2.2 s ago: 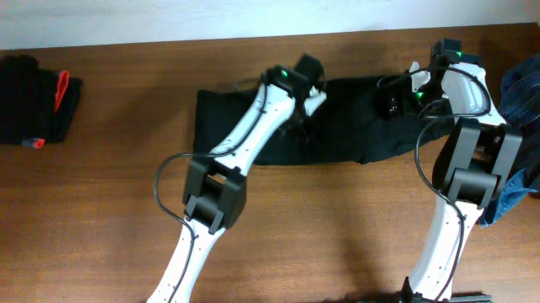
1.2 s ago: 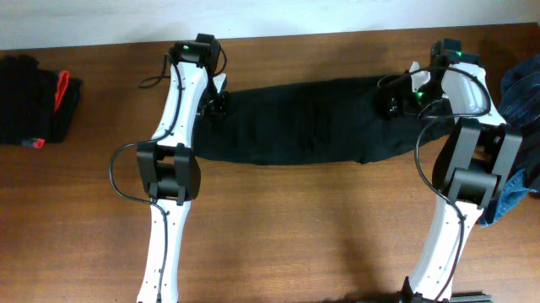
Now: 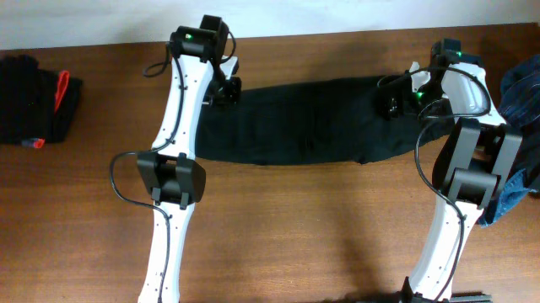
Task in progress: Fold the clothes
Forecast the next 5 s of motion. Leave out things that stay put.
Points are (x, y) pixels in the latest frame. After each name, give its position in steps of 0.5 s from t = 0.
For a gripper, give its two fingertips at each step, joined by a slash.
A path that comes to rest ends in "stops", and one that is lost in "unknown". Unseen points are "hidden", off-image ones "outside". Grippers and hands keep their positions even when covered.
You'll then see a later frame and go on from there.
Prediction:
robot's left gripper: (229, 108)/(229, 108) (232, 106)/(232, 106) (221, 129)/(221, 129) (220, 140)/(224, 140) (214, 100)/(229, 102) (190, 92)/(231, 96) (188, 95)/(232, 99) (189, 108)/(231, 112) (192, 114)/(232, 119) stops
robot's right gripper: (389, 118)/(422, 120) (389, 118)/(422, 120) (389, 118)/(422, 120) (389, 118)/(422, 120) (389, 118)/(422, 120) (389, 118)/(422, 120) (403, 93)/(439, 97) (489, 82)/(525, 103) (447, 102)/(468, 119) (443, 113)/(472, 135) (439, 117)/(458, 132)

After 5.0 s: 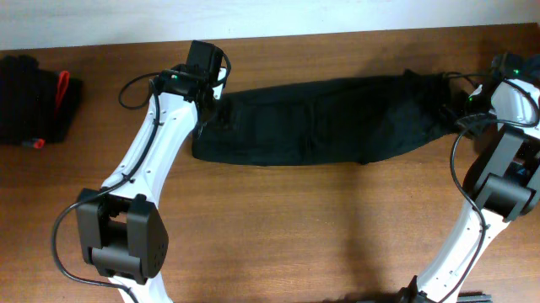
black trousers: (327, 120) (318, 119) (309, 118) (290, 120) (266, 125) (238, 133) (240, 135) (240, 136) (240, 135) (236, 135) (233, 134)
robot's left gripper: (192, 115)/(232, 119) (196, 114)/(227, 117) (180, 108)/(211, 109) (145, 110)/(177, 106) (134, 110)/(166, 105) (135, 111)/(164, 106) (120, 112)/(120, 112) (149, 126)/(149, 126) (162, 138)/(162, 138) (151, 130)/(151, 130) (149, 128)/(149, 128)
robot's right gripper: (439, 117)/(458, 132) (447, 107)/(448, 107) (417, 78)/(418, 78) (348, 67)/(349, 67) (266, 82)/(267, 81) (224, 87)/(225, 87) (235, 96)/(236, 95) (237, 98)/(238, 97) (241, 99)/(242, 99) (212, 100)/(213, 99) (182, 142)/(183, 141)

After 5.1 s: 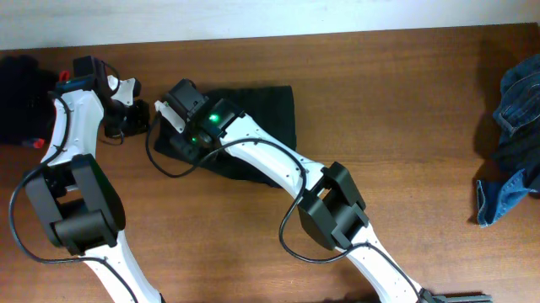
robot's left gripper: (149, 128)/(149, 128) (149, 128)/(149, 128) (129, 125)/(146, 120) (138, 101)/(138, 101) (180, 115)/(180, 115) (171, 136)/(171, 136) (171, 164)/(171, 164) (169, 91)/(169, 91) (198, 110)/(198, 110) (203, 110)/(203, 110) (193, 66)/(193, 66)
robot's right gripper: (181, 139)/(182, 138) (173, 141)/(187, 126) (166, 145)/(191, 115) (233, 93)/(239, 89) (257, 110)/(257, 110) (268, 130)/(268, 129) (266, 128)/(266, 128) (260, 111)/(260, 111) (259, 132)/(259, 132) (272, 167)/(272, 167) (268, 157)/(268, 157)

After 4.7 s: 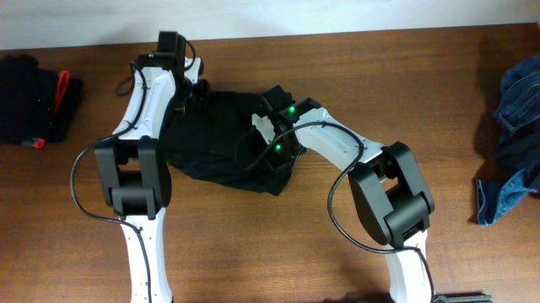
black trousers: (225, 140) (224, 140) (224, 140) (224, 140) (224, 140) (224, 140) (224, 140) (224, 140) (224, 140) (219, 136) (202, 121)
robot's left gripper: (203, 104)/(203, 104) (192, 78)/(192, 78) (226, 119)/(226, 119) (226, 136)/(226, 136) (216, 94)/(216, 94) (199, 109)/(237, 106) (217, 151)/(255, 136) (243, 173)/(276, 152) (247, 175)/(279, 157) (230, 176)/(263, 174) (184, 154)/(219, 164)
robot's right gripper: (272, 167)/(272, 167) (256, 130)/(256, 130) (265, 107)/(266, 107) (277, 121)/(277, 121) (292, 106)/(298, 104) (362, 69)/(400, 69) (422, 71)/(461, 80) stops

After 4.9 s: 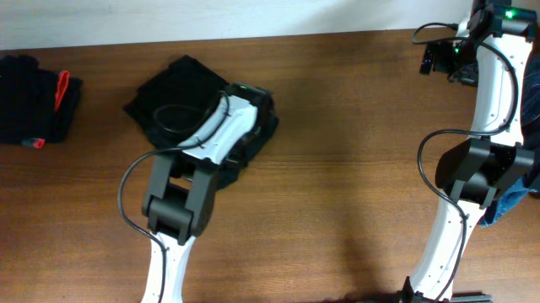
robot's left gripper: (189, 155)/(223, 165) (175, 121)/(216, 125) (190, 132)/(191, 131) (209, 164)/(209, 164) (211, 189)/(211, 189) (207, 147)/(207, 147) (200, 130)/(200, 130) (203, 131)/(205, 131) (141, 92)/(184, 77) (149, 139)/(178, 118) (167, 170)/(192, 146)

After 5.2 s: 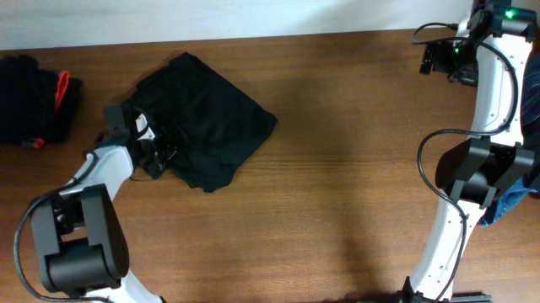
black trousers: (201, 121) (201, 120) (202, 114) (189, 106) (156, 98) (103, 85) (66, 72) (53, 79) (39, 86) (28, 91) (24, 94)
robot's left gripper: (171, 162)/(193, 137) (188, 148)/(207, 126) (197, 141)/(198, 140) (176, 112)/(178, 111) (146, 106)/(149, 106) (86, 83)/(90, 83) (34, 75)/(38, 76) (6, 90)/(11, 91) outside outside outside

